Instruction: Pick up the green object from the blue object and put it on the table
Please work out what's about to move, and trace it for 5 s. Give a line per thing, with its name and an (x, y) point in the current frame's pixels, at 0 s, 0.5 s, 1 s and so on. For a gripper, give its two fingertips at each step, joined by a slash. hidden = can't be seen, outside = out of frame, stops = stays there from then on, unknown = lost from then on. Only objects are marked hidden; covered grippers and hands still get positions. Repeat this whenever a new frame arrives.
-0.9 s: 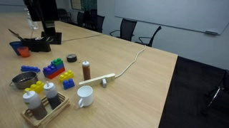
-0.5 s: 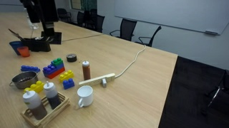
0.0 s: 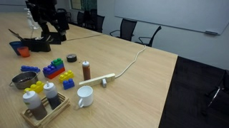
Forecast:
gripper: (64, 41)/(48, 35) (65, 40)/(50, 35) (60, 46)/(45, 43) (65, 50)/(51, 48) (65, 49)/(51, 48) (63, 52)/(51, 51) (65, 56)/(53, 54) (64, 59)/(53, 57) (63, 61)/(52, 59) (62, 62)/(56, 61) (61, 62)/(58, 61)

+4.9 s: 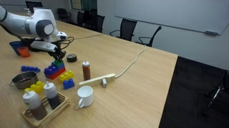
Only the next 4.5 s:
green toy block: (58, 63) (58, 60) (58, 58) (64, 59) (70, 61) (76, 63) (77, 66) stops
gripper: (61, 62)/(58, 61) (61, 59)/(57, 58) (61, 57)/(58, 56) (72, 55)/(68, 55) (77, 57)/(74, 56) (78, 63)/(75, 62) (79, 65)/(76, 65) (80, 63)/(73, 62) (81, 55)/(71, 53) (81, 55)/(71, 54)

